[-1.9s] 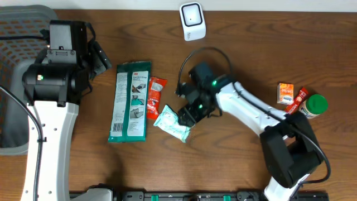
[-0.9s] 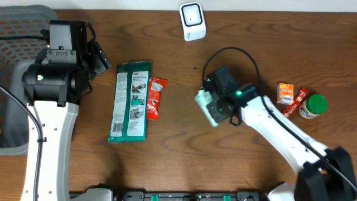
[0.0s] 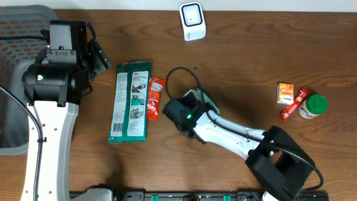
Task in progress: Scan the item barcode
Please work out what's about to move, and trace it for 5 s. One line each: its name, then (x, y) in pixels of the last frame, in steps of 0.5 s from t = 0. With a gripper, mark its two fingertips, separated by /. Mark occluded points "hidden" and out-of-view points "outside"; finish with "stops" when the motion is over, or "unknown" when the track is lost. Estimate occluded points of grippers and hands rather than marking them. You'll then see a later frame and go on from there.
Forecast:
robot's right gripper: (206, 115)/(212, 110) (193, 123)/(202, 116) (208, 100)/(208, 100) (206, 119)/(206, 119) (203, 100)/(205, 100) (210, 119)/(212, 118) (196, 95)/(197, 95) (185, 101)/(187, 100) (189, 95)/(207, 85) (198, 112)/(215, 99) (199, 109)/(212, 98)

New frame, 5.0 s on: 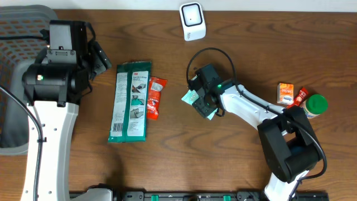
mint green wipes packet: (200, 103) (203, 102) (213, 61) (197, 17) (190, 11) (191, 16) (204, 23) (220, 29) (245, 59) (263, 92) (265, 98)
robot's right gripper: (199, 109)/(212, 98) (205, 106)/(210, 102) (214, 77)/(221, 74) (198, 23)/(206, 21) (189, 18)/(195, 16) (195, 19)/(202, 18) (196, 27)/(202, 26) (212, 29)/(218, 28) (245, 65)/(251, 65) (259, 99)/(272, 99) (260, 99)/(272, 99)

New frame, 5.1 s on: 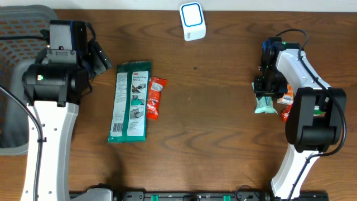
mint green wipes packet: (264, 98) (264, 98) (267, 101) (270, 103) (271, 102) (272, 102) stops
robot's right gripper: (260, 99)/(271, 99) (265, 96)/(267, 96) (267, 100)/(269, 100) (256, 98)/(262, 99) (257, 104)/(262, 104) (244, 97)/(250, 98) (198, 91)/(214, 96) (145, 104)/(160, 106) (135, 111)/(147, 111) stops

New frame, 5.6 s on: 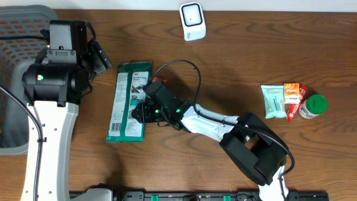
large green 3M package: (129, 102) (130, 100) (156, 99) (192, 104) (192, 112) stops
robot's left gripper: (69, 70)/(97, 56) (69, 70)/(97, 56) (69, 70)/(97, 56) (69, 70)/(97, 56) (69, 70)/(97, 56) (69, 70)/(97, 56) (69, 70)/(97, 56) (69, 70)/(97, 56) (69, 70)/(97, 56) (72, 75)/(100, 61) (127, 99)/(137, 96)
robot's right gripper: (133, 115)/(141, 114) (136, 112)/(136, 112) (154, 101)/(154, 101) (198, 108)/(198, 108) (200, 123)/(219, 123) (205, 115)/(228, 117) stops

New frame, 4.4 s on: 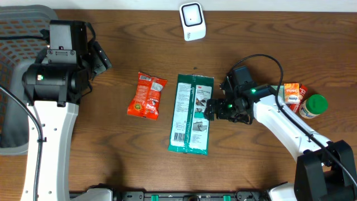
large green 3M package: (191, 114) (191, 114) (191, 114) (191, 114) (193, 115) (195, 116) (196, 117) (196, 116) (196, 116) (200, 111) (208, 102)
robot's left gripper: (69, 70)/(97, 56) (121, 93)/(129, 90) (151, 98)/(152, 98) (164, 111)/(165, 112) (169, 114)/(170, 114) (177, 119)/(178, 119) (180, 120)/(181, 121) (180, 120)/(181, 120) (180, 120)/(181, 120) (180, 108)/(181, 109) (139, 78)/(152, 78)
robot's right gripper: (205, 115)/(228, 117) (205, 115)/(228, 117) (204, 111)/(227, 115) (211, 118)/(221, 119) (210, 119)/(219, 122) (207, 122)/(215, 125) (203, 123)/(209, 125) (194, 124)/(199, 124) (193, 125)/(196, 125) (192, 124)/(192, 124) (203, 115)/(203, 115)

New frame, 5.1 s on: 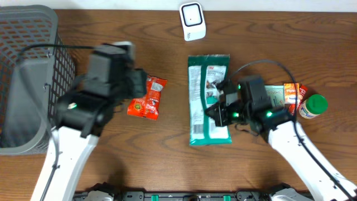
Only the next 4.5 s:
large green 3M package: (210, 100) (217, 84) (202, 78) (183, 50) (171, 14) (171, 10) (170, 14) (175, 11) (204, 24) (249, 59)
robot's left gripper: (124, 75)/(141, 74) (78, 80)/(101, 67) (80, 83)/(103, 71) stops
robot's right gripper: (208, 110)/(208, 110) (214, 97)/(214, 97) (206, 93)/(206, 93) (198, 40)/(198, 40) (182, 14)/(182, 14) (183, 13)/(183, 13) (180, 12)/(180, 12) (183, 9)/(183, 9) (200, 21)/(200, 21) (254, 73)/(254, 73)

